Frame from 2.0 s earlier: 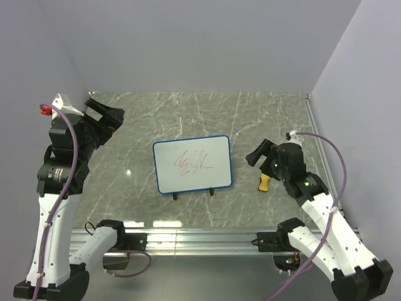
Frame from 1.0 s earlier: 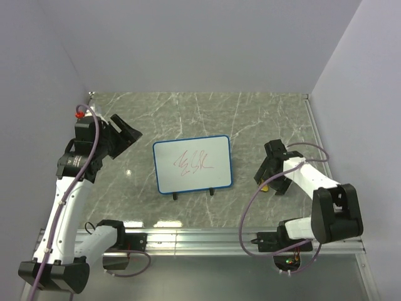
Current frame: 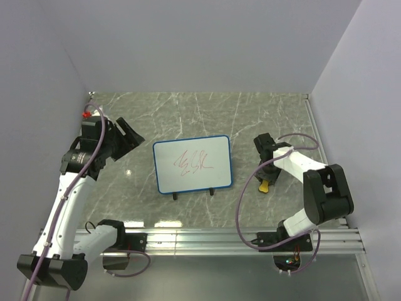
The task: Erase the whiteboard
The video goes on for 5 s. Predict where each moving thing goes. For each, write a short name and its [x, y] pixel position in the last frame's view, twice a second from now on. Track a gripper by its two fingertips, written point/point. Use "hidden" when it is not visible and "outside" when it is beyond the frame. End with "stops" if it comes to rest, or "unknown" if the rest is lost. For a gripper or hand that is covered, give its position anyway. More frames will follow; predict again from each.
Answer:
blue-framed whiteboard: [193, 164] [193, 164] [193, 164] [193, 164] [193, 164] [193, 164] [194, 164] [200, 165] [206, 166] stops
yellow bone-shaped eraser: [264, 184] [264, 185] [264, 186] [262, 185] [253, 172] [239, 156] [235, 164] [223, 163] [196, 160] [191, 168] [208, 180]
robot's left gripper: [129, 148]/[143, 138] [129, 151]/[141, 141] [129, 154]/[141, 144] [129, 156]/[141, 146] [133, 154]/[148, 145] [146, 150]/[158, 146] [156, 146]/[161, 144] [165, 156]/[168, 155] [172, 165]/[174, 165] stops
robot's right gripper: [261, 180]/[269, 184] [260, 180]/[269, 184] [260, 183]/[268, 186] [261, 186]/[267, 188] [253, 174]/[258, 176] [234, 155]/[239, 157] [233, 162]/[238, 164] [222, 162]/[227, 163] [190, 159]/[195, 159] [185, 164]/[190, 164] [214, 190]/[219, 190]

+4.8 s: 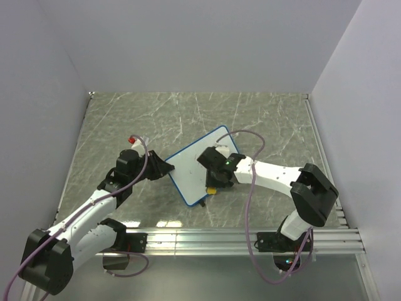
yellow bone-shaped eraser: [212, 186] [201, 169] [193, 159] [207, 173] [212, 172] [200, 172] [198, 179] [212, 184] [198, 149] [211, 156] [219, 160]
robot's left gripper: [170, 167]/[173, 167] [171, 168]/[174, 167] [172, 169]/[175, 168] [173, 169]/[175, 169] [174, 169]/[177, 169] [175, 169]/[178, 169] [175, 169]/[178, 169] [177, 169]/[180, 169] stops
robot's right gripper: [209, 185]/[214, 185] [208, 179]/[213, 179] [186, 150]/[191, 152] [204, 168]/[209, 170] [216, 176]/[220, 178] [190, 167]/[194, 169] [193, 176]/[197, 177] [215, 186]/[220, 188] [193, 145]/[198, 147] [206, 154]/[211, 156] [219, 160]/[222, 163]

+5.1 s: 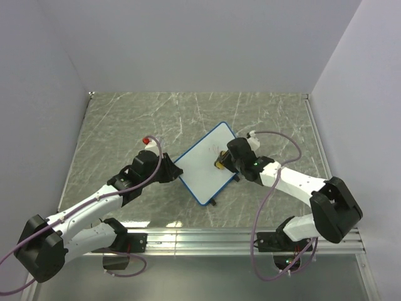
yellow bone-shaped eraser: [221, 161] [234, 178] [218, 145] [214, 147] [236, 160] [234, 158] [217, 145] [212, 141] [237, 159] [251, 162] [261, 180]
robot's left gripper: [179, 172]/[182, 171] [180, 172]/[183, 172] [180, 172]/[183, 172] [180, 173]/[183, 173] [182, 173]/[185, 173] [182, 174]/[185, 174] [182, 175]/[185, 175] [182, 175]/[185, 175] [183, 176]/[186, 175] [181, 175]/[186, 175] [171, 178]/[183, 178]
robot's right gripper: [221, 161]/[224, 164] [231, 176]/[235, 179] [216, 142]/[220, 145] [212, 146]/[216, 148] [234, 160]/[238, 163] [232, 157]/[236, 160] [212, 142]/[216, 144] [208, 138]/[212, 140] [235, 160]/[239, 163] [249, 162]/[253, 165] [260, 180]/[264, 184]

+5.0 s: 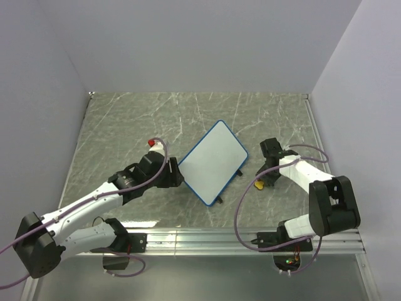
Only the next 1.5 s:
robot's left gripper: [170, 178]/[183, 177] [164, 167]/[179, 166] [163, 148]/[184, 147] [169, 133]/[191, 131]
robot's right gripper: [260, 181]/[264, 184] [255, 175]/[272, 188] [227, 143]/[243, 148] [239, 162]/[255, 162]

